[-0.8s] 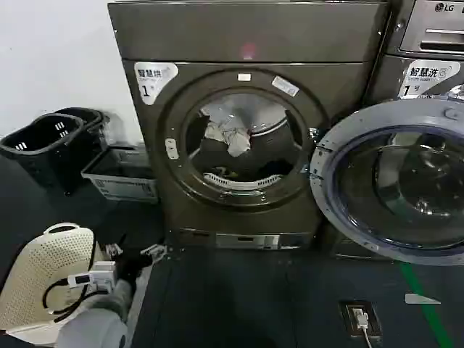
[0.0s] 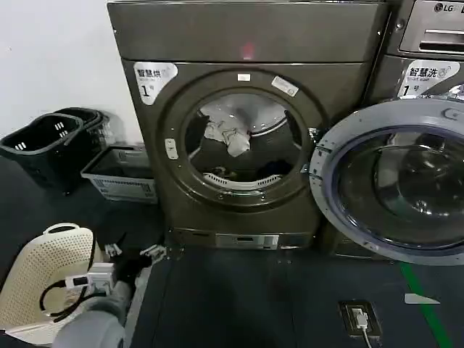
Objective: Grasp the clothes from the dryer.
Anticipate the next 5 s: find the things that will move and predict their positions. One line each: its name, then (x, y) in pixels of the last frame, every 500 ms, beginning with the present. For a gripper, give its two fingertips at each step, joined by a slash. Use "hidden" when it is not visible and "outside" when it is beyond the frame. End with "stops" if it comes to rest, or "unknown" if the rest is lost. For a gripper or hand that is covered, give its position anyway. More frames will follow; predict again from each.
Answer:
yellow-green cloth: (220, 173) (214, 173) (208, 173) (202, 173) (196, 173) (192, 174) (190, 177) (188, 179) (185, 189) (178, 202) (176, 214)

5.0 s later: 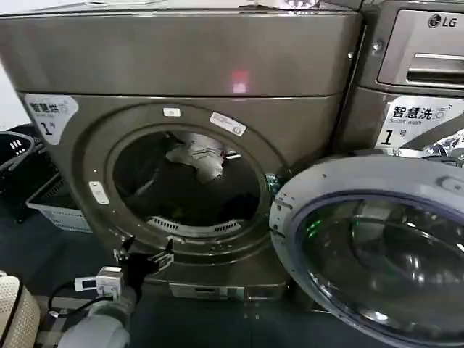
yellow-green cloth: (176, 214) (173, 227) (168, 241) (168, 251) (168, 254) (168, 254) (167, 254) (167, 254) (172, 248) (183, 239) (194, 230)
left gripper: (133, 236)/(171, 239) (134, 237)/(172, 241) (134, 238)/(172, 242) (135, 235)/(172, 239) (141, 230)/(174, 237) (151, 225)/(179, 235) (162, 228)/(180, 243) (169, 233)/(177, 246) (171, 230)/(176, 238) (171, 221)/(176, 228) (172, 213)/(177, 217)

